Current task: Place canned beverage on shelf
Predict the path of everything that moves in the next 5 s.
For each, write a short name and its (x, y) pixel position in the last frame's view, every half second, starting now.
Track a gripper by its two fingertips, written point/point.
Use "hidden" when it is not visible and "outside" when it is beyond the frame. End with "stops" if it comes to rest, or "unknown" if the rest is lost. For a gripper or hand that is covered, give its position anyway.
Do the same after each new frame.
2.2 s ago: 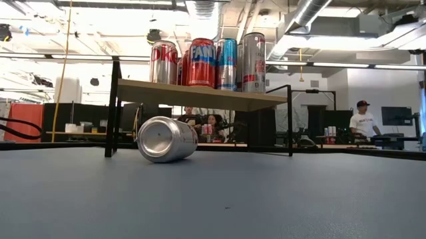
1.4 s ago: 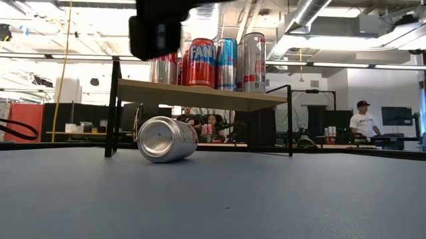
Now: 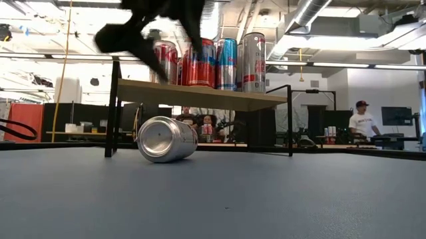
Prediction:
silver Diet Coke can: (168, 139) (168, 139) (176, 140) (196, 140) (225, 141) (258, 141) (281, 142) (295, 142) (289, 142) (284, 142) (294, 142)
robot's left gripper: (180, 71)/(212, 51) (165, 103)/(195, 94) (163, 125)/(194, 114) (172, 144)/(203, 135) (203, 113)/(226, 102) (255, 81)/(279, 49) (247, 93)/(277, 54) (247, 114)/(279, 81) (263, 123)/(295, 84) (245, 137)/(280, 105) (256, 162)/(294, 129)
robot's right gripper: outside outside outside outside outside outside (425, 25)/(383, 47) (379, 117)/(354, 121) (320, 133)/(304, 135) (304, 141)/(290, 143) (312, 147)/(297, 148)

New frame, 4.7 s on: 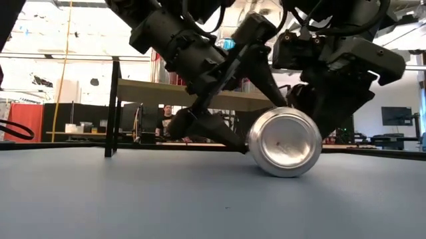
silver Diet Coke can: (284, 142) (300, 142) (300, 142) (304, 142) (299, 142) (277, 141) (261, 136) (235, 111) (197, 116) (217, 117) (246, 116)
robot's left gripper: (248, 152)/(285, 121) (255, 163)/(294, 130) (268, 154)/(301, 123) (274, 149)/(304, 119) (270, 153)/(306, 118) (267, 154)/(304, 119) (270, 148)/(303, 118) (241, 98)/(274, 91) (192, 100)/(224, 96) (201, 122)/(239, 125) (234, 123)/(277, 129)
robot's right gripper: (304, 142)/(290, 143) (322, 146)/(305, 146) (370, 91)/(347, 102) (375, 101)/(362, 116) (339, 152)/(334, 155) (305, 151)/(301, 153) (302, 138)/(296, 139) (341, 61)/(332, 71) (330, 50)/(324, 65) (330, 60)/(321, 78) (313, 40)/(300, 64)

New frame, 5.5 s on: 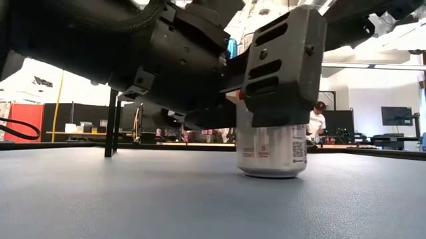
silver Diet Coke can: (272, 116) (283, 111) (305, 109) (307, 110) (294, 111) (282, 113) (279, 115) stops
robot's left gripper: (253, 128)/(301, 130) (263, 134)/(311, 128) (280, 152)/(331, 144) (285, 152)/(354, 148) (230, 108)/(285, 78) (186, 129)/(237, 102) (194, 119)/(233, 106) (222, 82)/(248, 73) (269, 2)/outside (276, 33)/(274, 7) (284, 65)/(281, 45)
robot's right gripper: (322, 30)/(306, 55) (338, 17)/(317, 49) (365, 6)/(333, 44) (387, 8)/(349, 50) (375, 50)/(348, 76) (317, 99)/(313, 103) (289, 96)/(283, 89) (337, 102)/(324, 95) (379, 73)/(358, 77) (381, 74)/(360, 78) (384, 75)/(361, 79)

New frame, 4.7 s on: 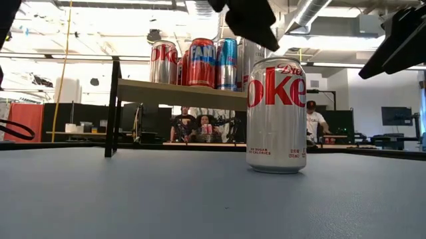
silver Diet Coke can: (277, 116) (277, 114) (279, 115) (279, 115) (279, 115) (279, 115) (254, 88) (207, 38) (181, 19) (173, 26) (165, 34)
robot's left gripper: (280, 37)/(280, 11) (282, 68)/(281, 52) (283, 58)/(285, 37) (296, 48)/(297, 24) (287, 82)/(287, 67) (287, 86)/(287, 73) (289, 74)/(298, 55) outside (171, 3)/outside (167, 2)/outside (159, 7)/outside
robot's right gripper: (382, 74)/(360, 78) (385, 76)/(363, 80) (386, 76)/(363, 80) (388, 77)/(365, 81) (390, 80)/(367, 84) (390, 80)/(367, 84) (391, 79)/(368, 84) (409, 76)/(381, 83) (399, 77)/(375, 84) (399, 77)/(375, 84) (392, 79)/(371, 85)

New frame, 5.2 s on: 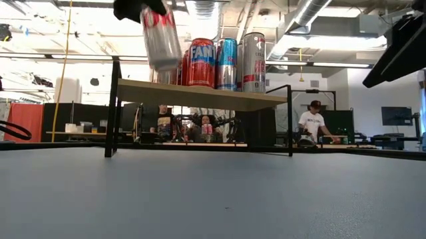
silver Diet Coke can: (161, 38) (163, 45) (164, 53) (163, 54) (162, 54) (162, 54) (162, 54) (162, 54) (167, 56) stops
robot's left gripper: (162, 21)/(169, 6) (163, 34)/(170, 22) (166, 42)/(174, 32) (166, 40)/(173, 29) (169, 28)/(178, 18) outside (143, 30)/(144, 29) (149, 42)/(149, 42) (160, 40)/(160, 40) (162, 25)/(162, 25) outside
robot's right gripper: (382, 82)/(364, 86) (388, 85)/(368, 89) (388, 86)/(368, 90) (387, 87)/(368, 90) (388, 86)/(368, 90) (388, 86)/(369, 90) (388, 87)/(369, 90) (388, 87)/(369, 90) (390, 86)/(371, 90) (392, 85)/(372, 90) (381, 70)/(359, 80)

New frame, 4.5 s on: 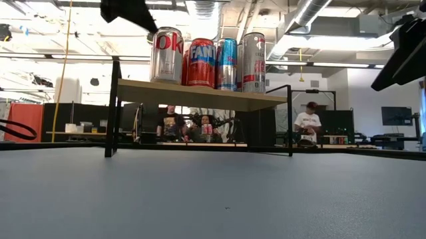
robot's left gripper: (162, 25)/(162, 25) outside outside outside (176, 27)/(176, 27) (179, 34)/(179, 34) (179, 39)/(179, 39) (178, 39)/(178, 39) outside outside outside
robot's right gripper: (392, 85)/(372, 90) (381, 70)/(359, 80) (357, 24)/(335, 48) outside outside outside outside outside outside outside outside

